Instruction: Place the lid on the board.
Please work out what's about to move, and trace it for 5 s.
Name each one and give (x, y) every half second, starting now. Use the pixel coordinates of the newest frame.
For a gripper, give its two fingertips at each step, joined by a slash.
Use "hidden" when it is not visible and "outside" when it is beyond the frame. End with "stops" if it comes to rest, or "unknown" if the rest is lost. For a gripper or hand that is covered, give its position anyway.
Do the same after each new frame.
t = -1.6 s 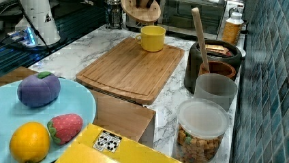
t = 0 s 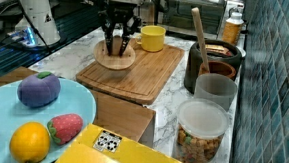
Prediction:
round wooden lid with knob: (115, 53) (118, 56) (121, 59) (122, 67) (123, 73) stops
black robot gripper: (110, 55)/(121, 55) (112, 57)/(123, 58) (115, 60)/(126, 60) (116, 66)/(129, 66) (114, 69)/(132, 70) (111, 66)/(137, 67) (111, 64)/(139, 66) (113, 64)/(140, 65) stops

